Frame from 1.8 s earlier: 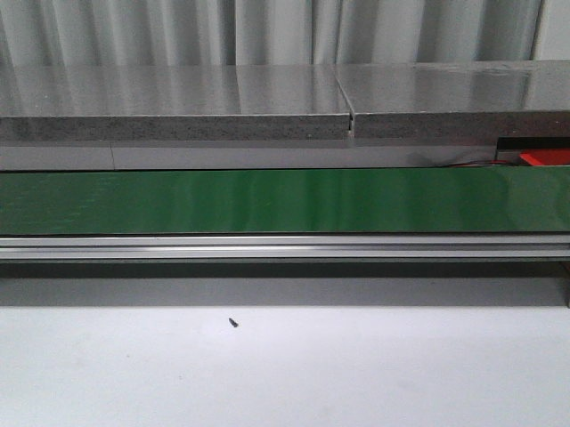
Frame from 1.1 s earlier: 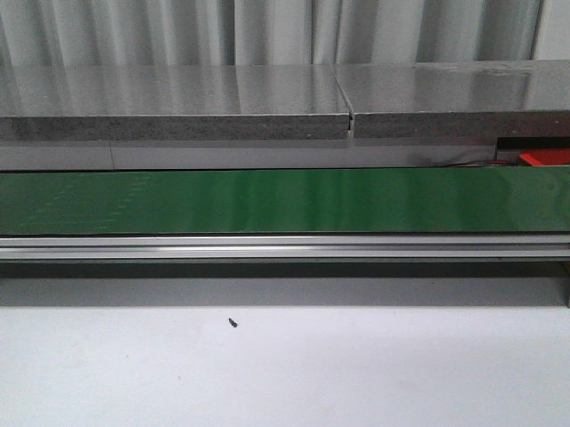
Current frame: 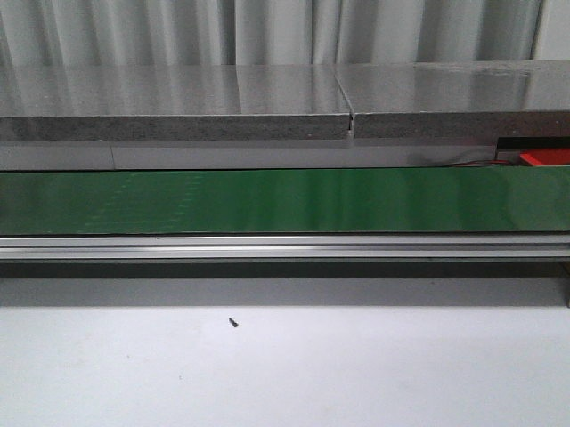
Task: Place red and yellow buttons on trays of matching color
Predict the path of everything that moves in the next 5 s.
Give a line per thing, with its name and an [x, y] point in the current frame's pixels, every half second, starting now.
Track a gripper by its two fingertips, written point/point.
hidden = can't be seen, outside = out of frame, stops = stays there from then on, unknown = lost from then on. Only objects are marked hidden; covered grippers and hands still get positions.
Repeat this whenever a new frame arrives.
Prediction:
red push button: hidden hidden hidden [4, 190] [13, 183] [30, 177] [58, 176] [88, 175] [118, 175] [150, 175] [181, 174]

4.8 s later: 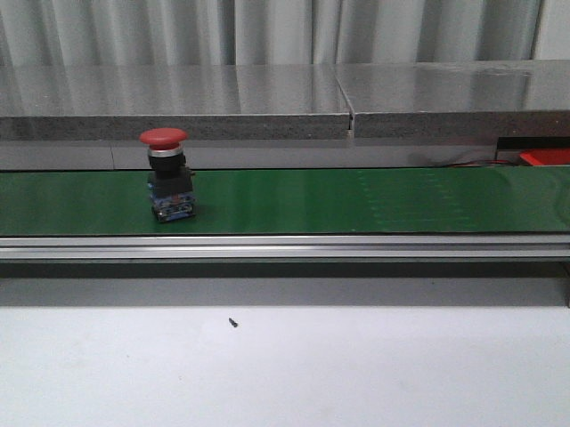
red push button: [168, 174] [200, 174] [229, 174] [259, 174] [290, 173] [322, 173] [353, 173] [382, 173] [411, 172] [428, 172] hidden
yellow push button: hidden hidden hidden hidden [1, 196] [8, 166] [31, 165] [55, 165] [80, 164] [106, 164] [132, 163]
robot's right gripper: outside outside outside outside outside outside outside outside [443, 114]/[495, 116] [413, 159]/[443, 161] [471, 106]/[502, 110]

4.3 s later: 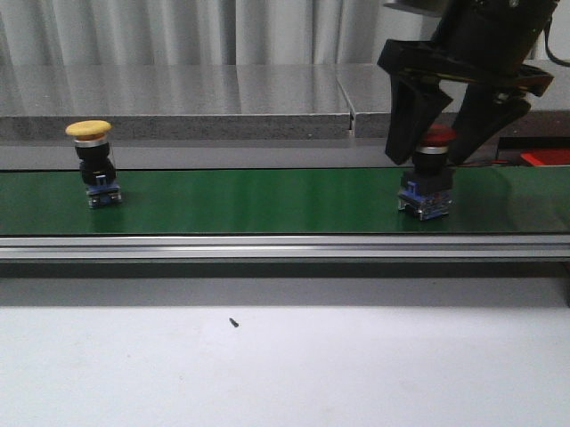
yellow push button: [95, 164] [122, 163] [148, 163] [175, 163] [201, 162] [228, 162] [253, 162] [279, 162] [305, 162] [334, 161] [363, 161]
robot's right gripper: [409, 151]/[457, 153] [419, 146]/[450, 147] outside outside outside outside outside outside outside [491, 50]/[533, 55] [402, 89]/[446, 89]

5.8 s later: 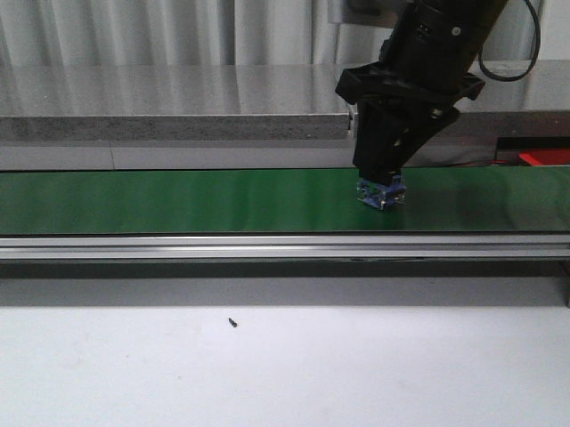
yellow push button: [385, 164] [450, 133] hidden hidden hidden hidden hidden hidden hidden hidden hidden
robot's right gripper: [371, 161]/[396, 158] [474, 122]/[504, 122] outside outside outside outside outside outside outside outside outside

